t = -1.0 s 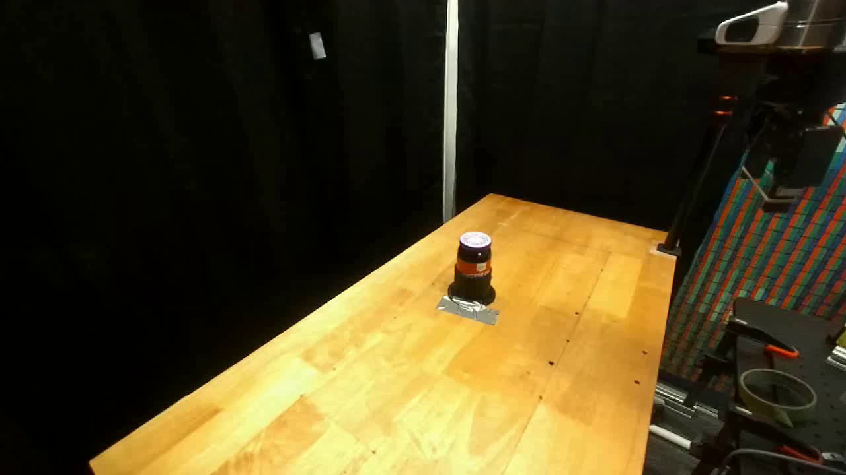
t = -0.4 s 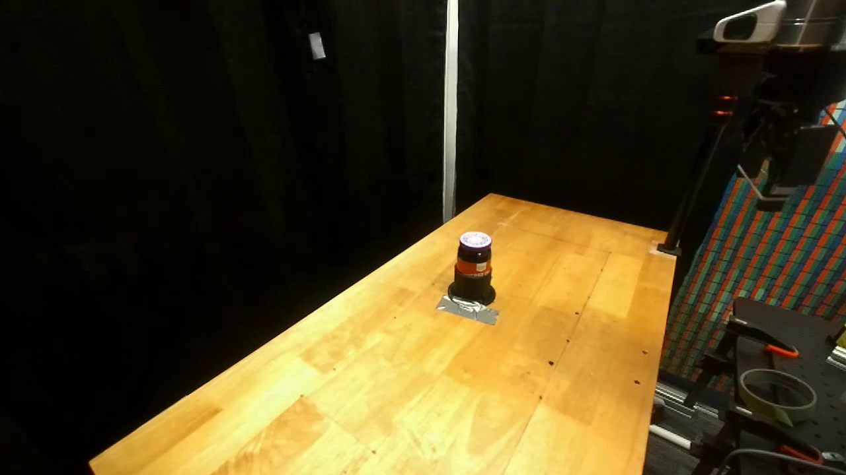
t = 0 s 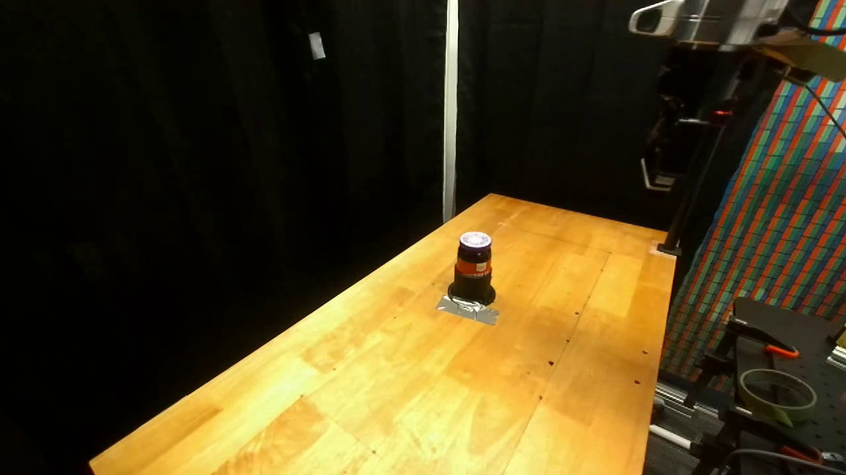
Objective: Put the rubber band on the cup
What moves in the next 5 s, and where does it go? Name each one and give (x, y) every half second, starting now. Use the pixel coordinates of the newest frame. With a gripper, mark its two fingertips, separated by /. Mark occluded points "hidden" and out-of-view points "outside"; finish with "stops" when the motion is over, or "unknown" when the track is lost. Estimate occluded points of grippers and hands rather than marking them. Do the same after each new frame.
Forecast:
black rubber band: (660, 185) (539, 205) (488, 210) (478, 222) (468, 234) (462, 244) (464, 247) (469, 246) (477, 248) stops
gripper: (650, 169)/(656, 197) (545, 186)/(536, 209) (496, 200)/(482, 220) (477, 217)/(461, 236) (472, 227)/(456, 246) (472, 235)/(456, 255) (475, 242)/(459, 262) (483, 239)/(466, 257) (498, 242)/(482, 261) (506, 250)/(491, 266) (502, 254)/(497, 260)

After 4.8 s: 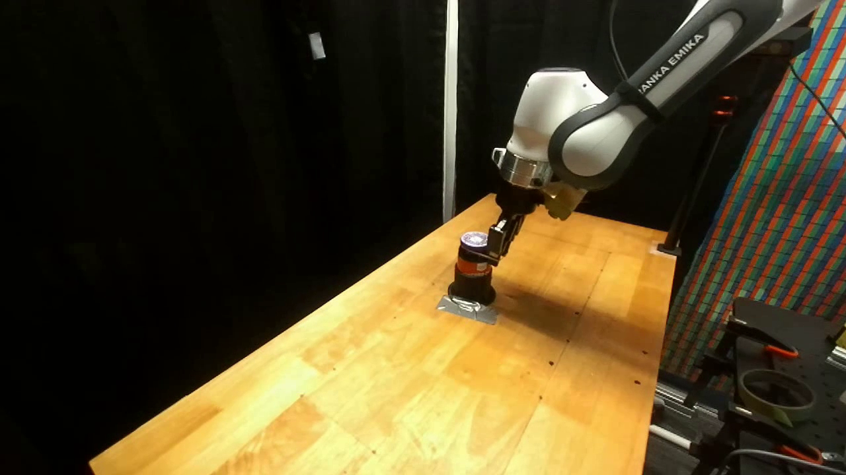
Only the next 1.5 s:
gripper: (501, 254)/(492, 264) (502, 241)/(501, 243) (507, 228)/(505, 230) (504, 240)/(502, 241)

